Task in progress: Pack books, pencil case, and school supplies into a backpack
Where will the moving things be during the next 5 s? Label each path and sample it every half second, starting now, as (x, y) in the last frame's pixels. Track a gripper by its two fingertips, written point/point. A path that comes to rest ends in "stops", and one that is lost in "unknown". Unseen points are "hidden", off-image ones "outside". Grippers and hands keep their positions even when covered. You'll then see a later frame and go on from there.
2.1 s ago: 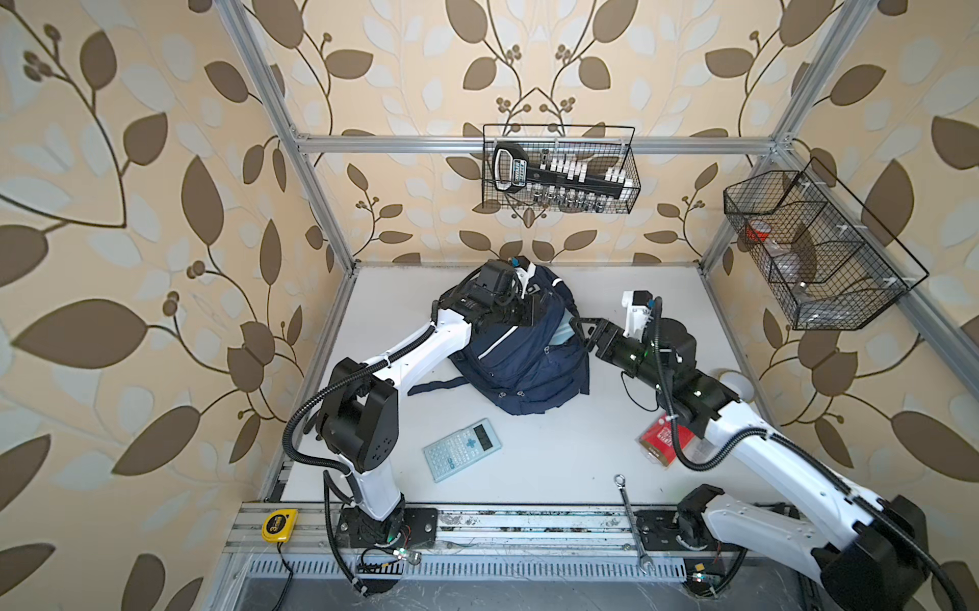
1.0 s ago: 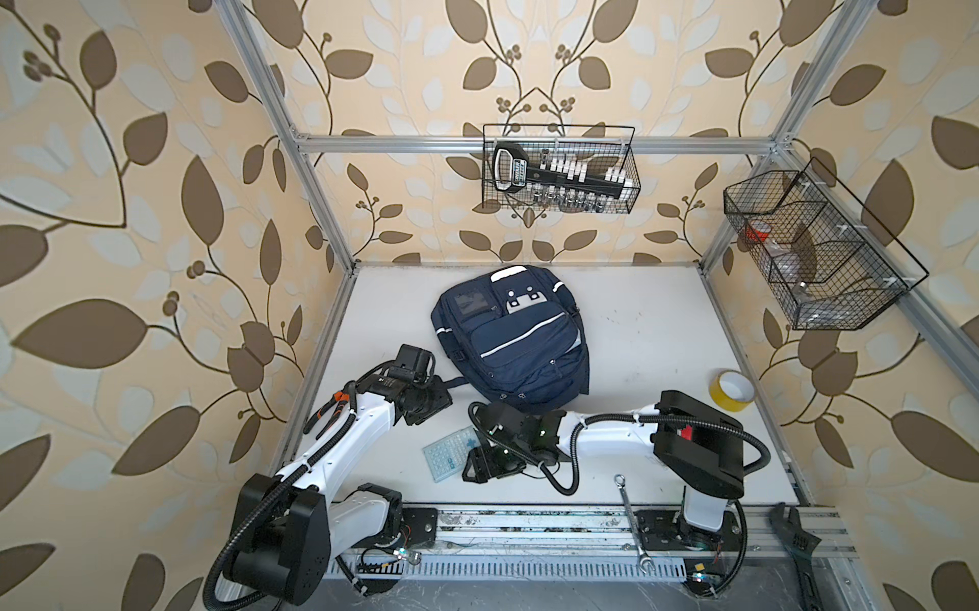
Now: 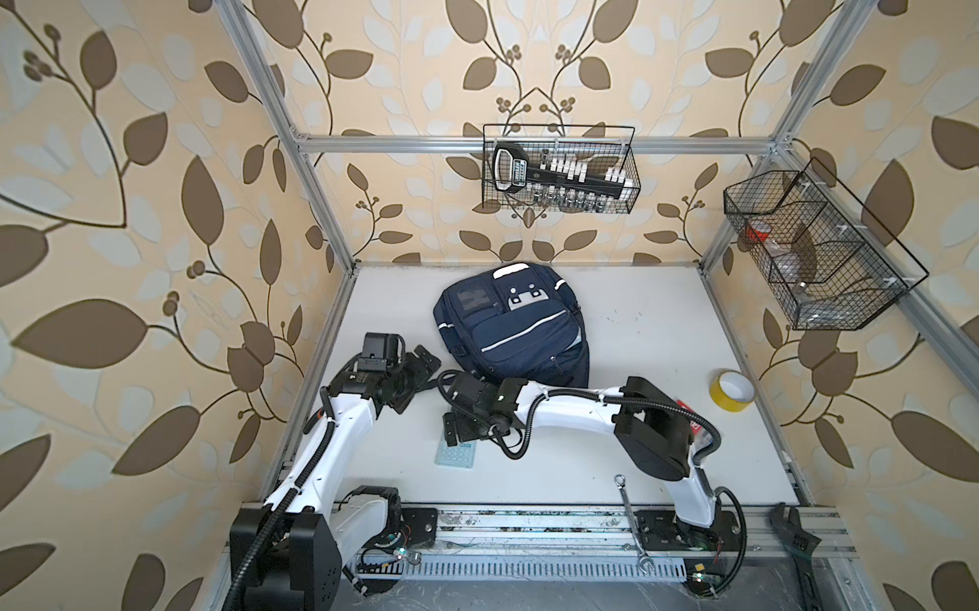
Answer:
navy blue backpack: (514, 331) (514, 331) (514, 332) (516, 333) (516, 335) (516, 335) (504, 347) (497, 360) stops
light blue calculator: (459, 432) (455, 431) (457, 431) hidden (587, 368) (639, 367) (595, 377) (562, 379) (542, 375) (548, 376) (551, 376)
robot's left gripper: (414, 393)/(438, 362) (402, 378)/(426, 347) (403, 377)/(429, 348) (404, 365)/(429, 342) (502, 339)/(535, 338) (553, 316)/(572, 324) (546, 327)/(548, 327) (538, 344)/(540, 345) (531, 343)/(532, 344) (538, 345)/(540, 345) (541, 344)/(542, 345)
robot's right gripper: (448, 436)/(485, 430) (434, 430)/(472, 423) (445, 427)/(476, 419) (474, 424)/(506, 414) (570, 350)/(605, 356) (620, 350)/(651, 361) (570, 370)/(599, 367) (537, 386)/(564, 373) (520, 368)/(552, 354) (585, 395)/(592, 394) (563, 390)/(566, 389)

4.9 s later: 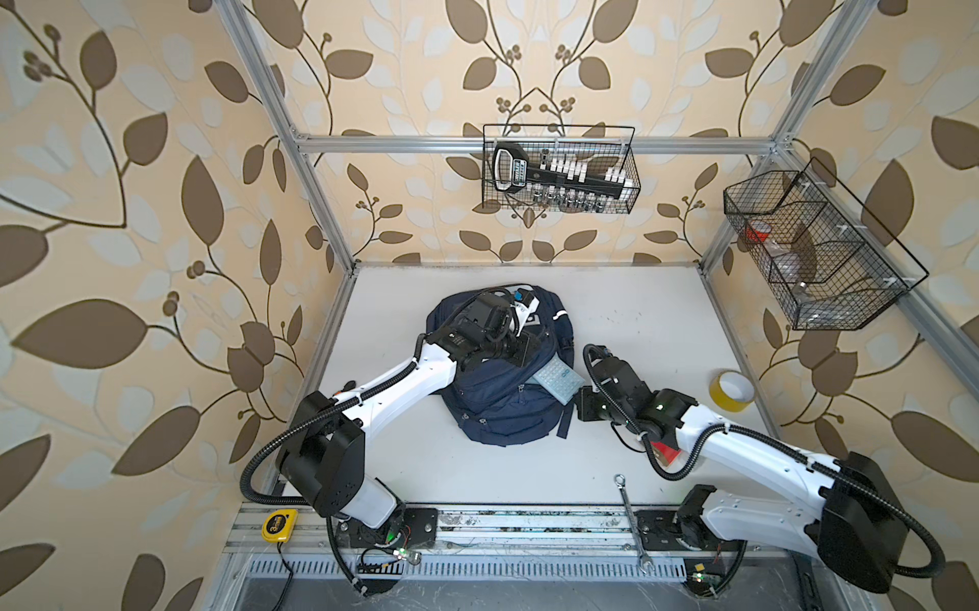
navy blue backpack: (500, 364) (500, 362) (500, 362) (500, 359) (500, 359) (503, 360) (509, 362) (507, 369) (482, 374) (500, 369) (511, 368)
robot's left gripper: (540, 345)/(541, 346) (542, 344)/(544, 344) (540, 340)/(556, 342) (487, 356)/(507, 357) (471, 379)/(490, 379) (491, 396)/(521, 405) (528, 391)/(529, 391) (510, 388)/(511, 388) (483, 400)/(484, 400) (493, 402)/(494, 402) (485, 398)/(506, 402)
robot's right gripper: (574, 399)/(577, 398) (529, 364)/(533, 364) (532, 400)/(557, 393) (514, 417)/(532, 410) (525, 406)/(526, 405) (541, 402)/(542, 402) (549, 393)/(550, 392) (583, 357)/(584, 357) (549, 340)/(550, 340) (562, 338)/(563, 338) (583, 327)/(595, 328)

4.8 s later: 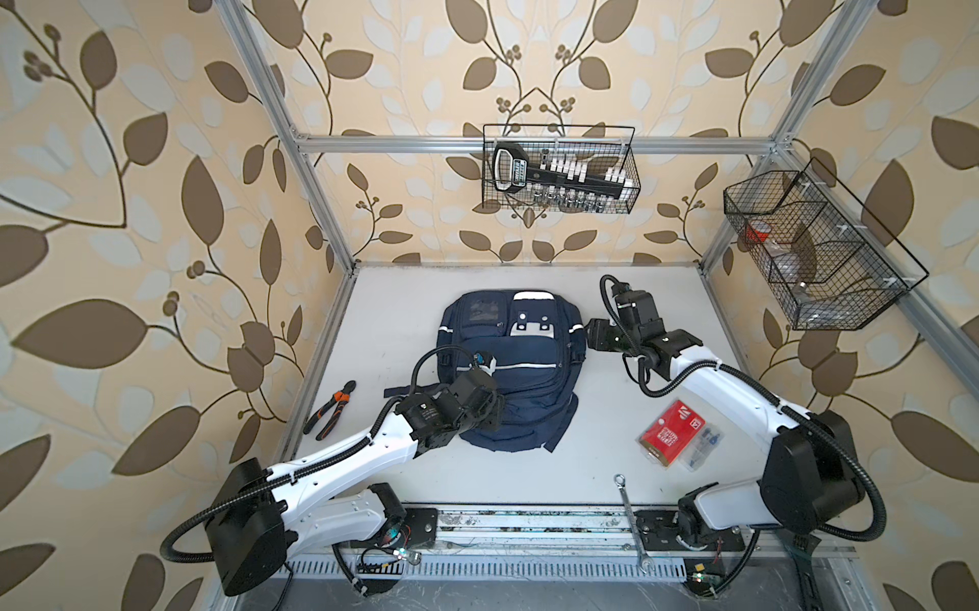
navy blue backpack: (511, 368) (511, 368) (504, 364) (498, 361) (493, 364) (487, 367) stops
robot's left gripper: (485, 402)/(504, 406) (507, 375)/(537, 387) (537, 374)/(547, 381) (523, 379)/(526, 381) (518, 384)/(521, 386) (517, 388)/(520, 390) stops
robot's right gripper: (585, 331)/(607, 332) (563, 343)/(574, 344) (572, 345)/(583, 348) (561, 341)/(568, 345) (531, 349)/(537, 353) (539, 356)/(547, 364) (543, 355)/(550, 362) (541, 367)/(545, 372) (546, 364)/(552, 371) (541, 365)/(547, 371) (541, 357)/(548, 363)

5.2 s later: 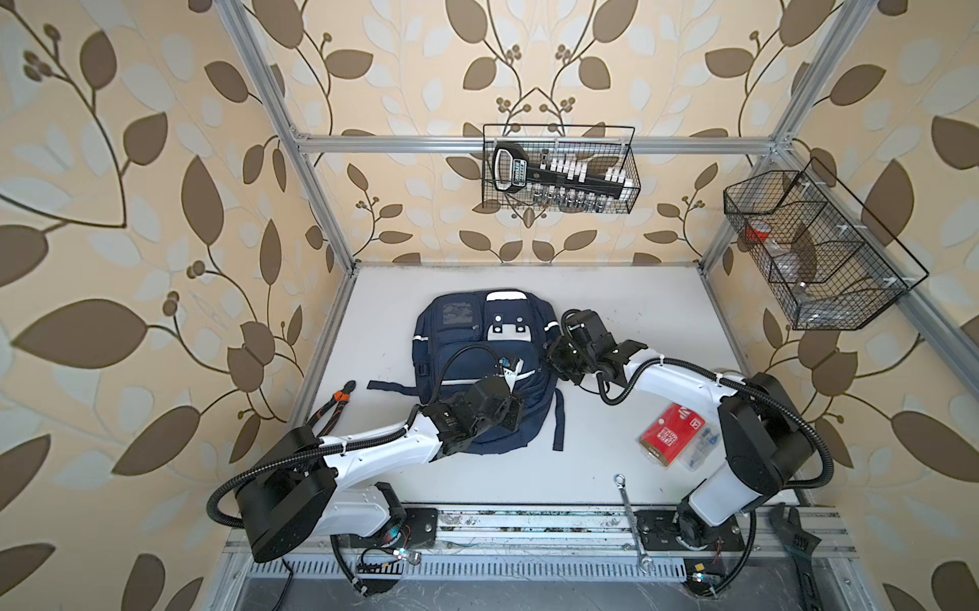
navy blue backpack: (485, 370) (482, 370) (482, 370) (480, 370) (499, 370) (502, 368) (508, 373) (509, 373) (510, 371) (510, 367) (505, 365)
robot's left gripper: (517, 394)/(520, 396) (517, 395)/(520, 397) (517, 396)/(520, 397) (517, 395)/(520, 397) (535, 394)/(538, 395) (508, 375)/(545, 380) (489, 426)/(522, 418) (473, 417)/(508, 405) (456, 413)/(490, 397) (458, 366)/(487, 352) (453, 327)/(478, 317)
robot's right gripper: (539, 361)/(545, 366) (538, 360)/(541, 364) (537, 363)/(539, 365) (535, 363)/(536, 364) (566, 377)/(566, 378) (576, 366)/(576, 367) (563, 394)/(563, 395) (542, 397)/(553, 403) (542, 341)/(559, 343) (534, 359)/(550, 358) (526, 392)/(533, 393)

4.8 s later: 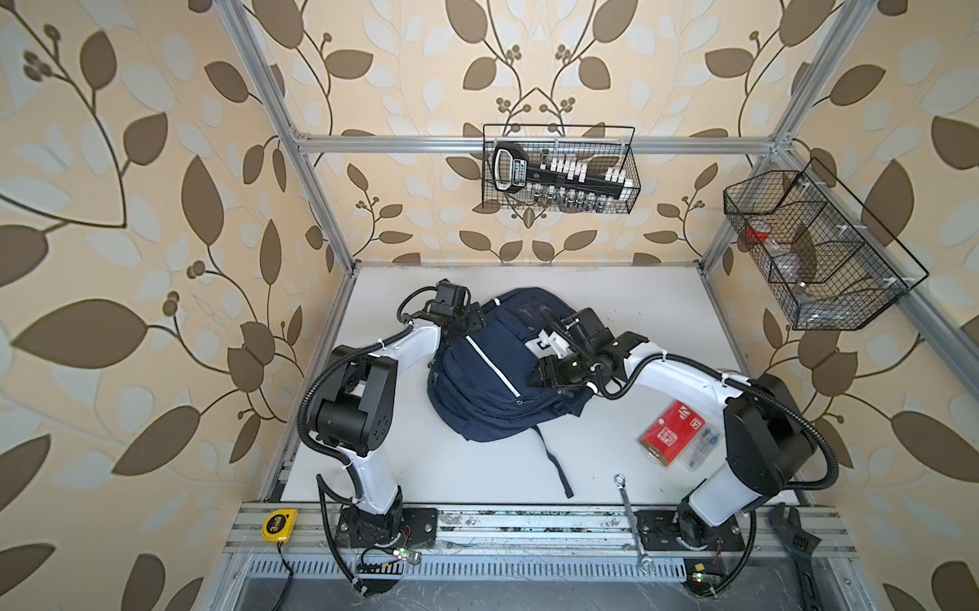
navy blue backpack: (508, 364) (500, 367) (498, 366) (502, 358) (500, 357) (502, 356) (505, 353) (507, 351) (514, 351) (528, 335) (532, 332)
robot's left gripper: (461, 328)/(485, 318) (465, 383)/(491, 379) (481, 422)/(513, 415) (495, 400)/(524, 394) (501, 392)/(524, 386) (494, 393)/(520, 383) (501, 391)/(511, 388) (508, 387)/(509, 387) (495, 393)/(496, 393) (500, 409)/(513, 411) (516, 375)/(540, 375)
robot's right gripper: (526, 384)/(543, 384) (516, 380)/(517, 380) (534, 370)/(535, 370) (521, 358)/(521, 359) (522, 360)/(523, 361) (522, 361)/(523, 362) (526, 361)/(527, 361) (530, 357)/(531, 358) (543, 348)/(543, 348) (544, 333)/(556, 342) (539, 341)/(549, 350)

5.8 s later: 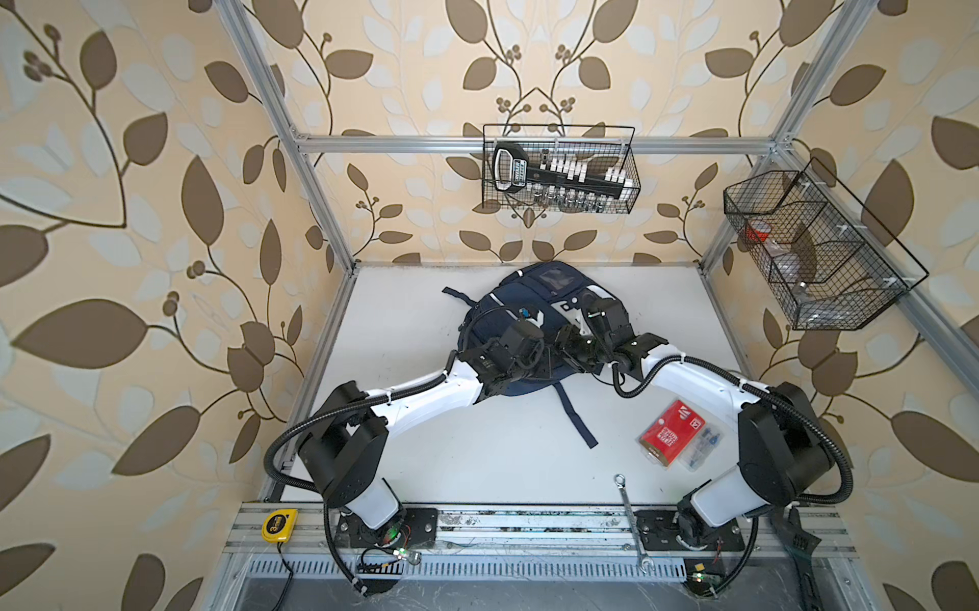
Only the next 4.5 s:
navy blue backpack: (540, 327) (534, 321) (528, 319) (526, 319) (525, 318) (524, 316) (526, 315) (535, 318) (548, 329) (557, 335)
robot's left gripper: (551, 356)/(551, 357) (536, 370)/(547, 370) (501, 355)/(523, 351) (512, 363)/(535, 359) (507, 355)/(529, 351) (507, 344)/(526, 339) (520, 338)/(524, 337) (519, 340)/(520, 340) (443, 340)/(444, 340) (490, 364)/(505, 365)
robot's right gripper: (542, 344)/(556, 356) (530, 341)/(539, 351) (527, 309)/(531, 329) (534, 340)/(538, 347) (525, 339)/(525, 339) (525, 331)/(526, 332) (533, 328)/(533, 329) (538, 330)/(538, 331) (562, 345)/(562, 346) (557, 347)/(568, 361)

